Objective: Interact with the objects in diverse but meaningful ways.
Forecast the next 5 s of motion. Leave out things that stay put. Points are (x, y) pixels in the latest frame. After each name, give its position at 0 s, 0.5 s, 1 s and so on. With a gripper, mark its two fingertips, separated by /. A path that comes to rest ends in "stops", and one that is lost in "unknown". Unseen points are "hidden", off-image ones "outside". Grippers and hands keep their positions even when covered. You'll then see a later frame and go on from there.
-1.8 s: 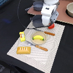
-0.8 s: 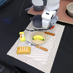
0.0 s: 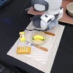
red toy tomato: (51, 26) (51, 26) (54, 24) (57, 20) (54, 18) (47, 18) (40, 20) (33, 26) (27, 29) (24, 26) (24, 27)
gripper: (48, 28)/(55, 24) (49, 28)/(53, 25) (50, 27)/(55, 24) (55, 21)/(60, 18) (52, 19)/(57, 16) (44, 19)/(50, 16) (37, 21)/(43, 19) (30, 26)/(36, 25) (23, 30)/(29, 28) (21, 26)/(27, 25) (20, 26)/(27, 24)

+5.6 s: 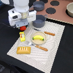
red toy tomato: (23, 28) (24, 26) (23, 25) stops
gripper: (20, 27)/(27, 25) (20, 25)/(29, 22) (17, 15)/(27, 13) (18, 13)/(28, 10) (24, 9)/(32, 5) (30, 5)/(37, 1) (32, 3)/outside (34, 2)/outside (38, 3)/outside (38, 4)/outside (40, 5)/(40, 0)

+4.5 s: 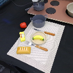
gray long-handled saucepan: (38, 6) (38, 6) (38, 6) (38, 6) (38, 6) (38, 6) (38, 6) (38, 6) (39, 5) (41, 2) (45, 2)
gripper: (38, 4)/outside (40, 5)/(40, 0) (40, 6)/(39, 1) (39, 8)/(39, 3) (39, 9)/(38, 4) (38, 11)/(38, 5) (38, 11)/(38, 7) (38, 10)/(38, 9) (39, 9)/(39, 9) (42, 5)/(42, 5) (46, 5)/(46, 5)

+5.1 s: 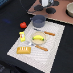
gray long-handled saucepan: (46, 2) (50, 5) (52, 7) (52, 9) stops
gripper: (46, 5)/(46, 5) (49, 8)/(49, 8) (51, 10)/(51, 10) (49, 12)/(51, 10) (49, 13)/(53, 8) (53, 6)/(56, 0) (52, 5)/(56, 0) (48, 10)/(53, 6) (41, 15)/(47, 11) (34, 20)/(41, 16) (27, 19)/(35, 15)

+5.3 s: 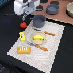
red toy tomato: (23, 25) (23, 25) (23, 25) (23, 25) (23, 25) (23, 25) (23, 25) (23, 25) (24, 21) (27, 18) (30, 15)
gripper: (25, 17)/(32, 13) (23, 16)/(26, 10) (25, 18)/(23, 12) (27, 21)/(24, 15) (26, 24)/(24, 18) (25, 27)/(23, 20) (26, 27)/(23, 22) (26, 27)/(24, 23) (27, 22)/(25, 19) (27, 16)/(25, 13) (33, 14)/(30, 12)

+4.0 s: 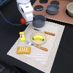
red toy tomato: (24, 21) (27, 18) (30, 15) (33, 13) (35, 14) (37, 16) (41, 19) (41, 21) stops
gripper: (27, 22)/(25, 19) (27, 16)/(25, 13) (33, 14)/(30, 12) (36, 14)/(34, 12) (38, 16)/(37, 13) (40, 18)/(39, 14) (40, 20)/(40, 14) (41, 18)/(41, 12) (42, 11)/(42, 5) (42, 12)/(42, 6) (40, 15)/(41, 9)

